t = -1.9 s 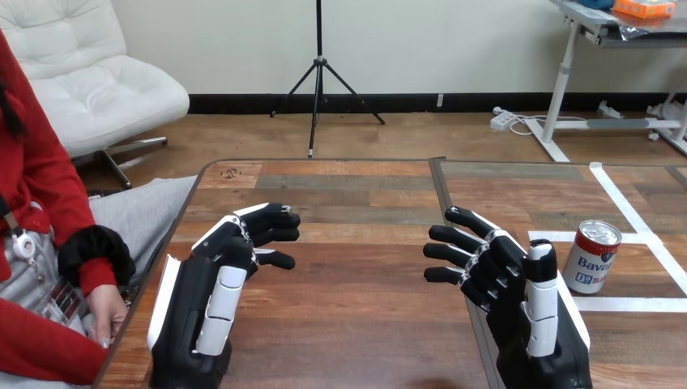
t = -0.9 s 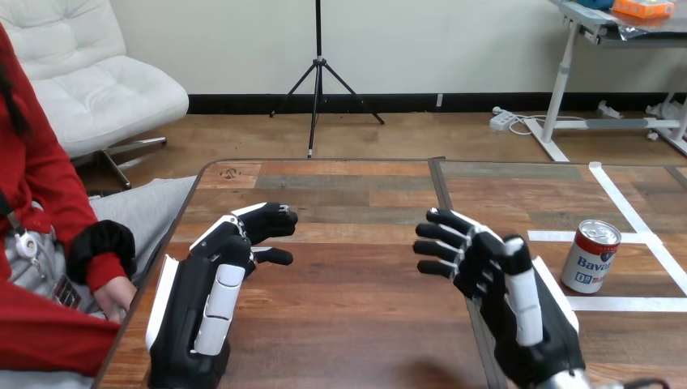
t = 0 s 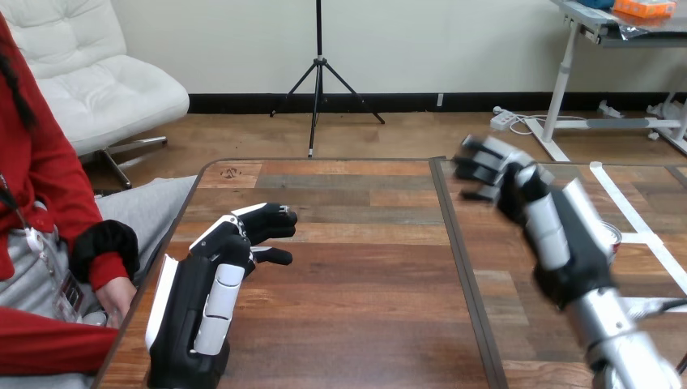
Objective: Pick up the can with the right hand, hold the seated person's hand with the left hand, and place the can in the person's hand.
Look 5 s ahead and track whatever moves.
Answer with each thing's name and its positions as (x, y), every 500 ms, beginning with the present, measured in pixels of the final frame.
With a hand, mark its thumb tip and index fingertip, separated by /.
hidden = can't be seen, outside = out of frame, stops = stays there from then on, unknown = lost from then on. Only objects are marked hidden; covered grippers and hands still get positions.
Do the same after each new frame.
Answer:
right robot hand: (523, 170)/(463, 143) (550, 127)/(509, 86) (567, 104)/(540, 60) (574, 92)/(565, 56) (596, 78)/(594, 50) (595, 112)/(610, 90) (595, 145)/(626, 130) (585, 170)/(630, 156) (574, 190)/(629, 177) (566, 203)/(624, 186) (558, 215)/(618, 195)
person's right hand: outside outside outside outside outside outside (164, 197)/(170, 213) (219, 227)/(224, 241) (274, 258)/(279, 270) (277, 261)/(281, 272) (281, 263)/(284, 274)
person's left hand: (114, 325)/(127, 320) (117, 328)/(130, 317) (116, 325)/(129, 315) (114, 321)/(127, 315) (94, 304)/(116, 316) (107, 301)/(124, 305) (119, 297)/(132, 294) outside outside outside outside

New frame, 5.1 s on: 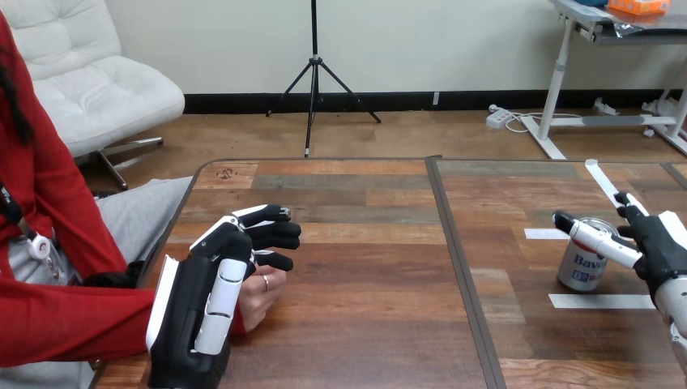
red and white drink can: (587, 255) (587, 255) (587, 255) (584, 255) (583, 256) (583, 256) (578, 259) (573, 262) (567, 264) (559, 264) (548, 257)
right robot hand: (556, 217)/(617, 197) (547, 233)/(610, 208) (543, 244)/(603, 215) (538, 264)/(596, 219) (542, 274)/(601, 225) (542, 274)/(601, 225) (539, 274)/(597, 227) (536, 273)/(593, 229) (531, 273)/(586, 229) (523, 273)/(576, 228) (513, 267)/(562, 220)

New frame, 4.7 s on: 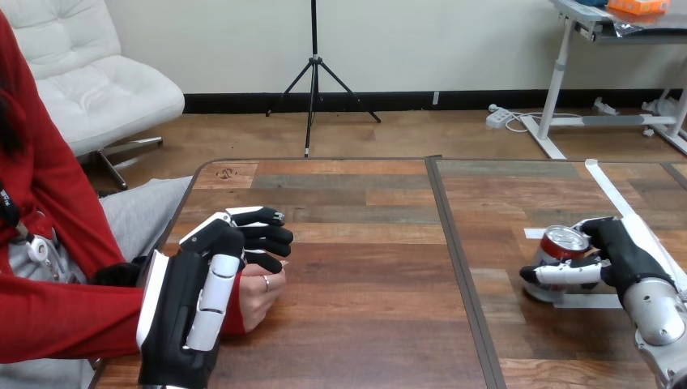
red and white drink can: (556, 264) (543, 252) (534, 228) (529, 209) (528, 203) stops
left robot hand: (231, 232)/(283, 217) (251, 237)/(285, 213) (273, 251)/(263, 194) (284, 267)/(240, 173) (277, 279)/(233, 165) (269, 285)/(237, 174) (262, 298)/(239, 198) (253, 317)/(233, 225) (245, 328)/(224, 241) (240, 329)/(219, 245) (230, 332)/(215, 248)
right robot hand: (521, 273)/(572, 228) (508, 263)/(556, 214) (500, 242)/(544, 190) (494, 225)/(536, 169) (492, 220)/(535, 163) stops
person's right hand: (288, 262)/(283, 274) (288, 263)/(283, 274) (288, 263)/(285, 275) (289, 262)/(286, 275) (290, 262)/(286, 274) (291, 262)/(286, 274) (291, 262)/(286, 274) (292, 264)/(287, 274) (293, 264)/(288, 274) (297, 266)/(291, 276) (302, 271)/(295, 281)

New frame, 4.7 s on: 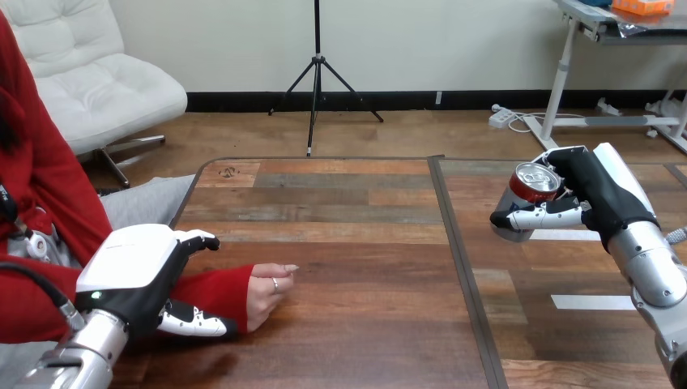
left robot hand: (237, 330)/(217, 246) (225, 333)/(214, 249) (221, 336)/(218, 257) (219, 337)/(221, 262) (222, 332)/(219, 262) (225, 327)/(218, 261) (226, 324)/(218, 261) (227, 322)/(218, 260) (228, 321)/(218, 259) (230, 314)/(217, 253) (232, 305)/(217, 245)
person's right hand: (298, 268)/(292, 277) (305, 274)/(296, 284) (311, 280)/(301, 289) (315, 285)/(304, 293) (316, 287)/(305, 293) (317, 290)/(306, 294) (318, 287)/(306, 291) (318, 282)/(307, 287) (318, 278)/(308, 283) (318, 265)/(320, 279) (318, 250)/(336, 274)

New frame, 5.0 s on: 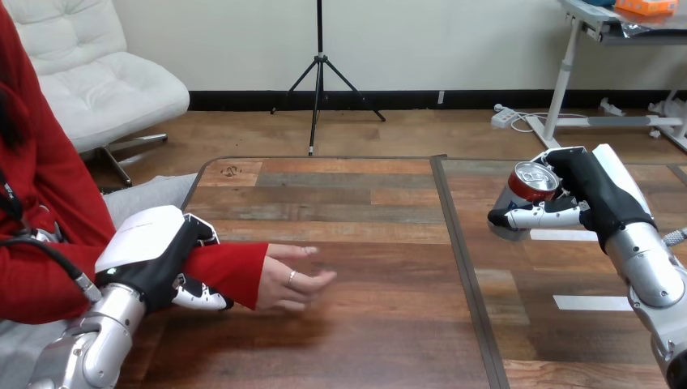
red and white drink can: (525, 201) (525, 202) (525, 203) (520, 204) (514, 206) (513, 207) (512, 211) (507, 213) (496, 217) (485, 220) (476, 225)
left robot hand: (232, 305)/(217, 245) (232, 305)/(217, 245) (232, 306)/(217, 245) (235, 304)/(221, 243) (242, 300)/(227, 240) (250, 296)/(234, 236) (258, 293)/(242, 234) (266, 289)/(250, 230) (271, 286)/(254, 228) (275, 284)/(259, 225) (279, 281)/(262, 224)
right robot hand: (487, 217)/(531, 161) (487, 217)/(531, 161) (487, 218)/(531, 162) (484, 219)/(527, 164) (477, 221)/(521, 166) (477, 222)/(520, 168) (477, 225)/(518, 171) (471, 227)/(513, 174) (462, 231)/(503, 178) (452, 235)/(492, 183) (443, 239)/(483, 187)
person's right hand: (318, 250)/(336, 274) (316, 244)/(342, 284) (315, 243)/(345, 288) (315, 240)/(349, 287) (320, 236)/(355, 282) (327, 231)/(363, 276) (335, 229)/(371, 274) (342, 226)/(379, 270) (347, 222)/(384, 266) (351, 219)/(388, 262) (355, 216)/(392, 258)

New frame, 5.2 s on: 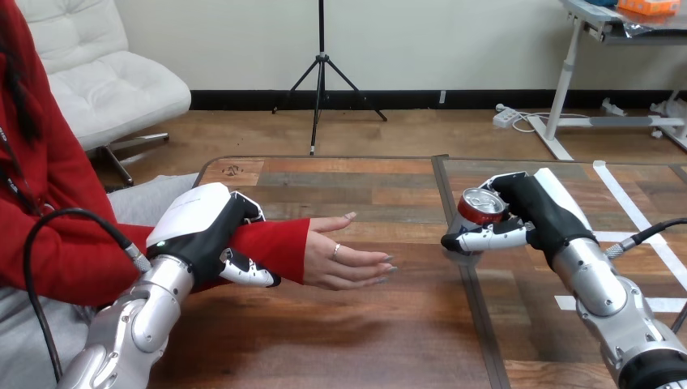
red and white drink can: (473, 227) (466, 229) (451, 233) (437, 237) (426, 240) (419, 239) (414, 236) (409, 234) (404, 226) (398, 217) (395, 212)
left robot hand: (280, 280)/(263, 224) (281, 278)/(264, 220) (283, 276)/(267, 218) (285, 276)/(268, 218) (287, 274)/(270, 217) (290, 273)/(273, 216) (293, 273)/(276, 215) (296, 273)/(279, 215) (298, 273)/(282, 215) stops
right robot hand: (441, 241)/(480, 188) (433, 244)/(471, 191) (420, 248)/(456, 194) (406, 252)/(442, 198) (395, 255)/(431, 200) (388, 255)/(424, 200) (384, 253)/(419, 197) (380, 252)/(413, 195) (375, 245)/(407, 187) (369, 237)/(401, 178) (366, 232)/(397, 172)
person's right hand: (355, 215)/(392, 257) (356, 213)/(394, 254) (359, 212)/(395, 251) (360, 212)/(397, 251) (363, 211)/(398, 249) (366, 209)/(401, 246) (369, 208)/(405, 245) (372, 206)/(408, 244) (374, 204)/(410, 248) (375, 203)/(411, 254) (376, 202)/(412, 257)

